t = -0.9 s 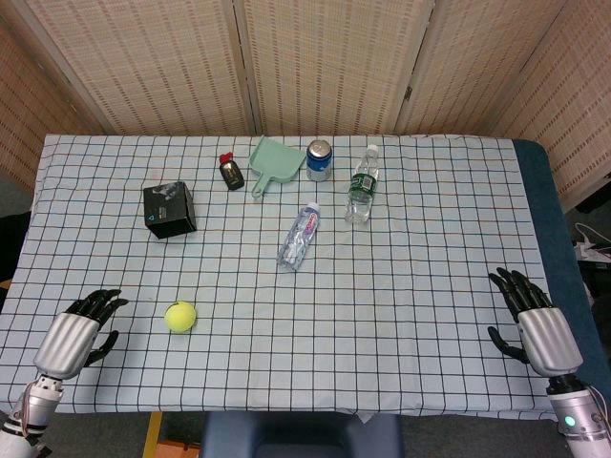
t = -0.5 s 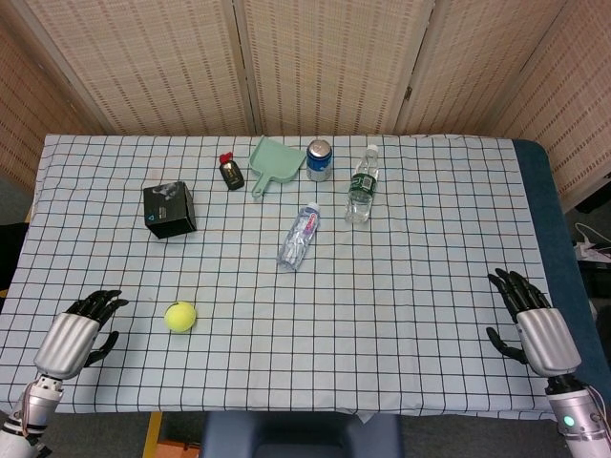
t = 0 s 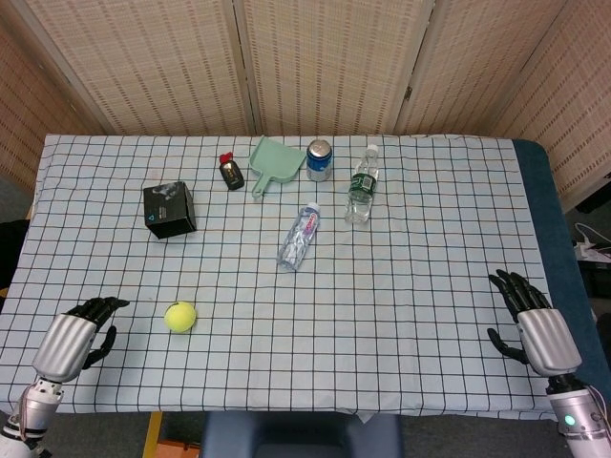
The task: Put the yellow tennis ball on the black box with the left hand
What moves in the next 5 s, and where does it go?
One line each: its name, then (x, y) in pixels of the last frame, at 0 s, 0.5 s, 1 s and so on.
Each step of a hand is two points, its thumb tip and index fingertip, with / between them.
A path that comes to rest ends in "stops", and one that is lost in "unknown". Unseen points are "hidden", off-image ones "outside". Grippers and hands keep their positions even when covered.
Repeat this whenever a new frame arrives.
yellow tennis ball: (180, 317) (180, 317) (180, 317) (180, 317) (180, 316) (179, 311) (178, 304) (180, 293) (180, 285) (180, 277) (181, 270)
left robot hand: (114, 327)/(129, 302) (128, 351)/(140, 341) (156, 352)/(166, 356) (168, 352)/(180, 355) (174, 346)/(186, 348) (178, 340)/(190, 342) (182, 333)/(194, 333) (185, 322)/(194, 322) (188, 314)/(196, 314) (188, 307)/(196, 306) (188, 300)/(194, 297)

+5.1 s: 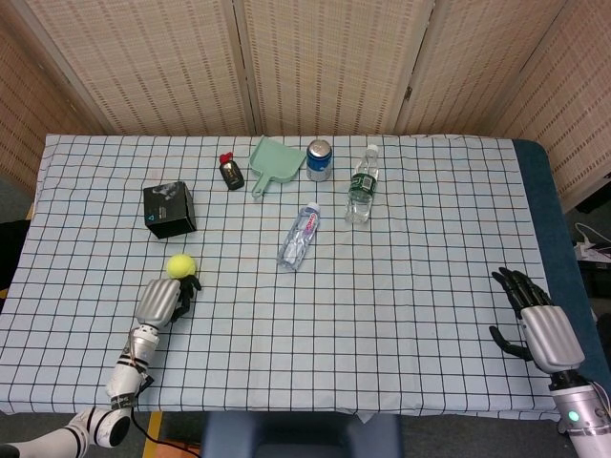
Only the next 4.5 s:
yellow tennis ball: (181, 268) (179, 259) (175, 254) (173, 245) (173, 240) (172, 229) (168, 222) stops
left robot hand: (188, 299)/(194, 295) (182, 290)/(188, 283) (181, 282)/(186, 276) (178, 275)/(183, 266) (183, 271)/(194, 253) (186, 263)/(199, 242) (191, 259)/(204, 233) (194, 261)/(205, 231) (194, 264)/(206, 233) (168, 280)/(178, 269)

